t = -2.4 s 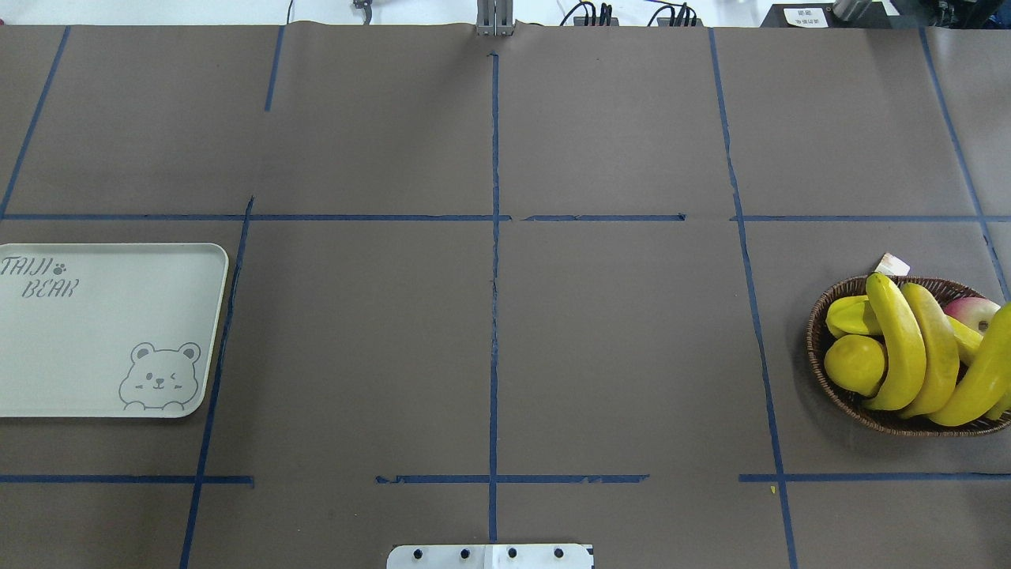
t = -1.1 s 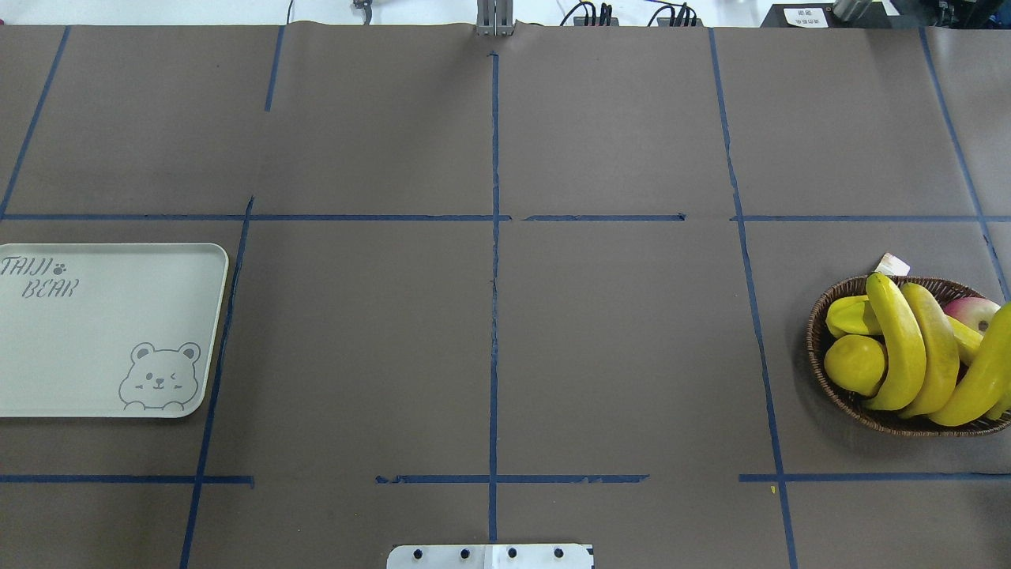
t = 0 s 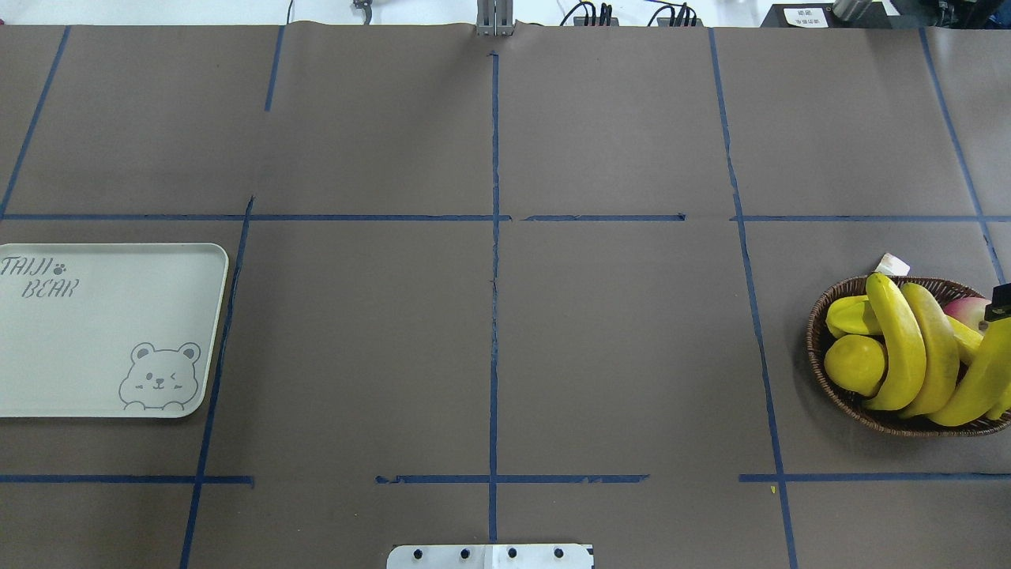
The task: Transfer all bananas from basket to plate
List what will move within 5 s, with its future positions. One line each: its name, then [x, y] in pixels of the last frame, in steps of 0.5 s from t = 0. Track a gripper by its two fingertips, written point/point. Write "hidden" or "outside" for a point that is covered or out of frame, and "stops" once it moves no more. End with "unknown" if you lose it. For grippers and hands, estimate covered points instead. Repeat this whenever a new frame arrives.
yellow banana: [983, 375] [980, 377] [975, 379] [978, 384] [987, 429] [994, 458] [991, 414] [977, 349] [902, 307] [725, 291] [609, 293]
yellow banana: [897, 343] [897, 343] [897, 343] [897, 343] [905, 359] [912, 373] stops
yellow banana: [934, 351] [934, 351] [934, 351] [934, 351] [942, 368] [949, 382] stops
brown wicker fruit basket: [915, 356] [915, 356] [915, 356] [915, 356] [920, 373] [924, 387] stops
robot's left gripper: outside outside outside outside outside outside outside outside outside [18, 184]/[68, 209] [231, 230]/[273, 250]
robot's right gripper: [987, 317]/outside [973, 324]/outside [973, 325]/[1009, 333] [981, 329]/outside [1004, 365]/outside outside outside [961, 272]/[984, 280] [874, 240]/[898, 251] [731, 233]/[754, 247] [617, 239]/[639, 252]

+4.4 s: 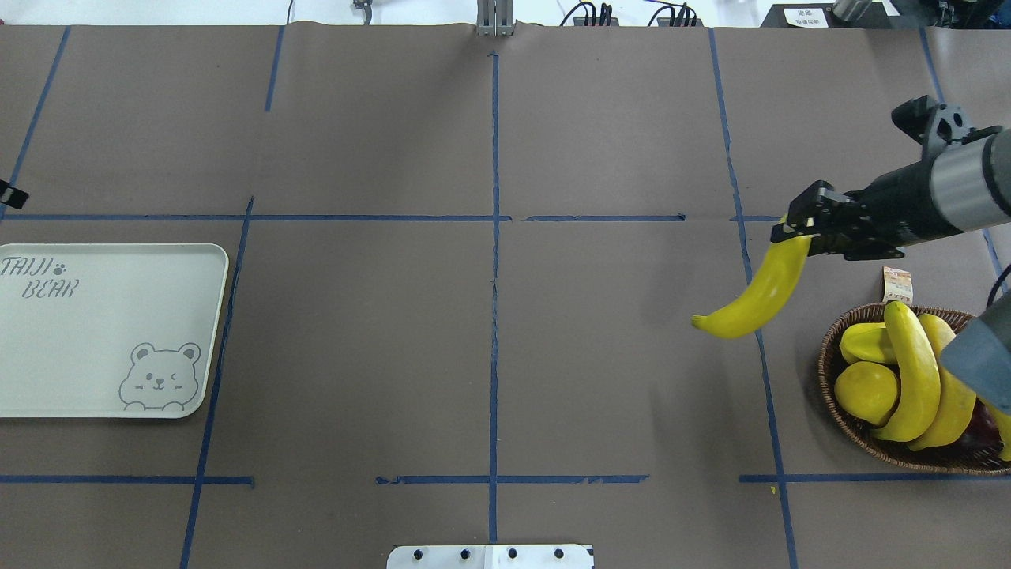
yellow banana: [763, 291] [635, 292] [568, 294] [522, 300] [493, 308] [477, 333] [471, 330] [473, 330] [474, 330] [460, 317] [435, 287]
robot's left gripper: outside/[19, 201] [172, 211]/[215, 233] [327, 271]/[368, 288] [417, 313]/[458, 338] [446, 322]/[488, 349] [448, 322]/[491, 347] [454, 339]/[497, 365] [464, 350]/[497, 370] [472, 354]/[492, 366] [468, 343]/[489, 353] [437, 307]/[459, 312]
robot's right gripper: [775, 236]/[798, 249] [642, 236]/[665, 249] [570, 244]/[591, 258] [524, 248]/[544, 263] [504, 264]/[524, 279] [493, 281]/[514, 297] [488, 277]/[509, 293] [487, 273]/[508, 289] [482, 259]/[510, 281] [483, 240]/[529, 277] [509, 232]/[557, 268]

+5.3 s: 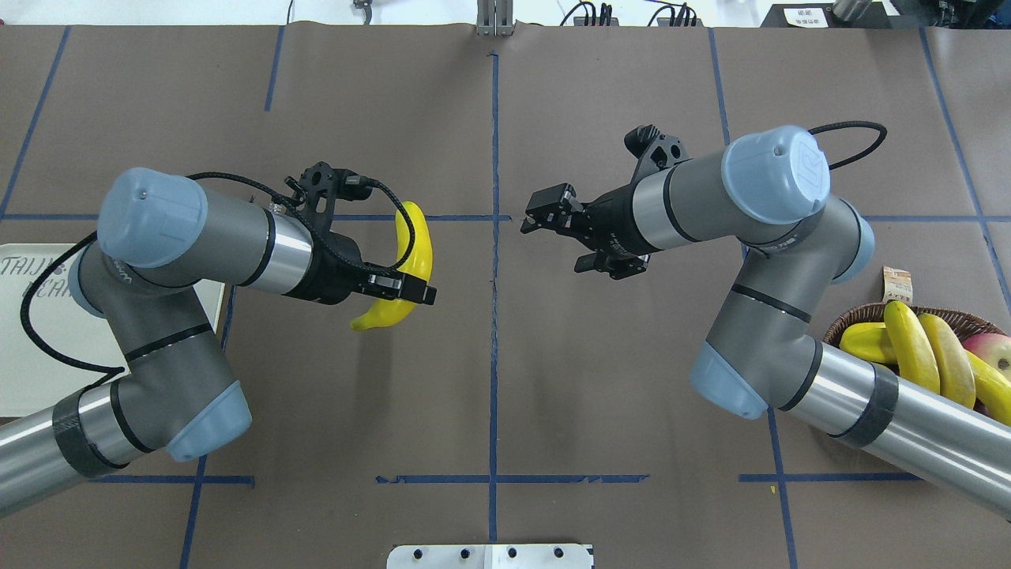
yellow banana: [404, 272] [231, 242] [104, 257] [34, 276] [20, 293] [6, 309] [6, 303] [13, 301] stops
robot's left gripper: [384, 278]/[406, 282] [246, 257]/[272, 257] [85, 276]/[114, 279] [20, 308]/[48, 313] [6, 331]/[31, 336] outside/[17, 356] outside/[20, 346] outside/[19, 332] outside/[17, 324] outside/[6, 308] outside/[32, 267]
robot's right gripper: [543, 226]/[594, 260] [611, 245]/[672, 267] [747, 266]/[813, 271] [883, 266]/[949, 258] [925, 268]/[989, 257] [928, 269]/[993, 257] [928, 269]/[993, 258] [927, 267]/[991, 256] [926, 266]/[990, 255] [928, 267]/[993, 256] [963, 299]/outside

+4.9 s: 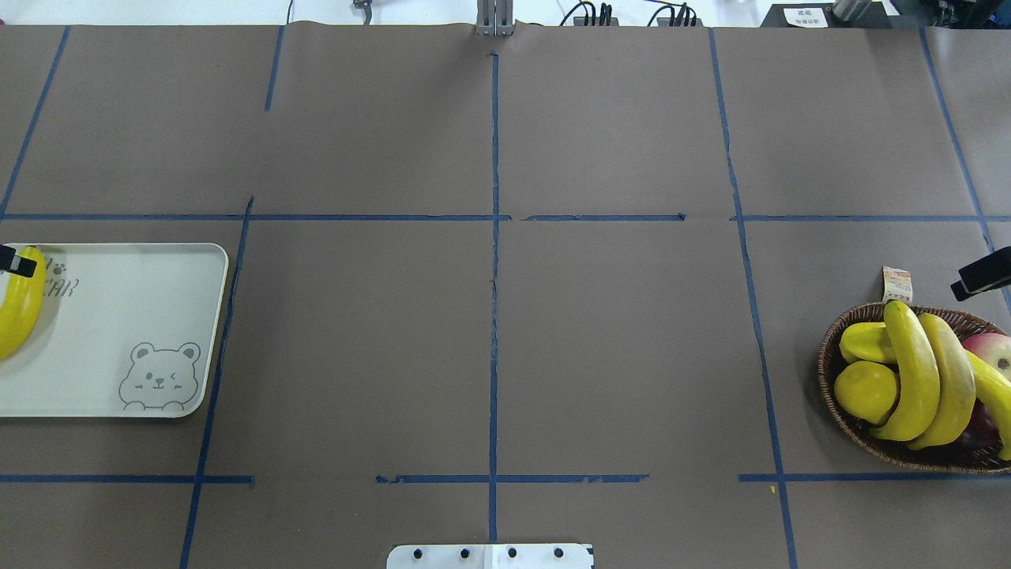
yellow banana: [912, 373] [912, 373] [912, 373] [912, 373] [912, 373] [912, 373] [912, 373] [906, 371] [899, 369] [853, 354] [779, 329]
robot's left gripper: outside/[29, 272] outside/[39, 259] outside/[40, 258] outside/[42, 261] outside/[44, 260] outside/[45, 259] outside/[45, 260] outside/[45, 260] outside/[45, 260] outside/[45, 259] [4, 244]/[58, 248]
robot's right gripper: [957, 293]/outside [971, 311]/outside [903, 334]/[973, 337] [866, 361]/[934, 367] [866, 366]/[929, 371] [874, 368]/[938, 372] [882, 376]/[945, 378] [882, 376]/[928, 378] [885, 376]/[916, 376] [884, 368]/[915, 369] [845, 350]/[874, 353]

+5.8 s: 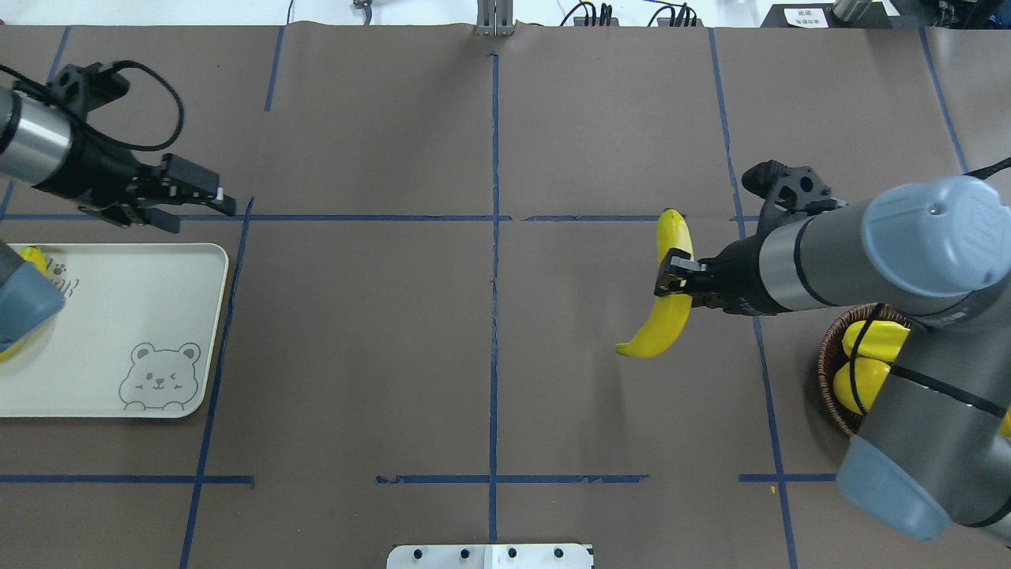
yellow banana: [667, 291] [575, 304] [535, 324] [506, 334] [499, 338] [498, 340] [497, 341] [487, 338] [472, 333] [418, 319] [228, 319]
robot's left gripper: [177, 227]/[229, 212] [324, 242]/[378, 216] [421, 265]/[479, 239] [469, 286]/[528, 258] [483, 299]/[538, 273] [500, 297]/[531, 282] [502, 295]/[527, 284] [500, 294]/[522, 284] [469, 283]/[490, 272] [355, 264]/[374, 253] [224, 274]/[244, 263]
robot's right gripper: [661, 290]/[687, 299] [567, 304]/[593, 315] [523, 332]/[549, 341] [495, 339]/[522, 348] [486, 338]/[513, 348] [485, 338]/[512, 348] [485, 339]/[512, 348] [472, 328]/[533, 350] [500, 300]/[564, 326] [587, 285]/[652, 304] [678, 272]/[744, 285]

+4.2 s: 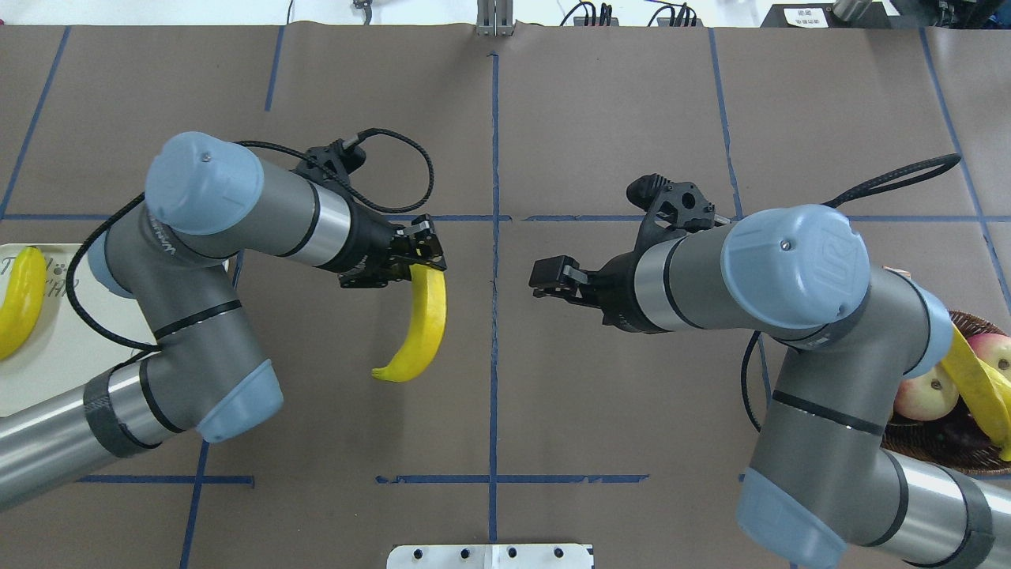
yellow banana: [420, 319] [337, 319] [174, 318] [79, 314] [40, 306] stops
robot's left gripper: [427, 275]/[446, 264] [297, 260]/[316, 248] [177, 288]/[197, 278] [80, 276]/[103, 268] [41, 268]/[65, 262] [36, 273]/[59, 267] [12, 284]/[64, 272] [15, 266]/[72, 249] [51, 264]/[107, 251] [57, 262]/[112, 249] [62, 264]/[117, 251]
robot's right gripper: [537, 291]/[600, 316] [625, 279]/[691, 294] [723, 272]/[790, 280] [807, 274]/[876, 271] [830, 274]/[899, 268] [831, 274]/[900, 268] [831, 273]/[899, 268] [850, 276]/[918, 269] [925, 323]/[995, 311] [954, 351]/outside [946, 376]/outside

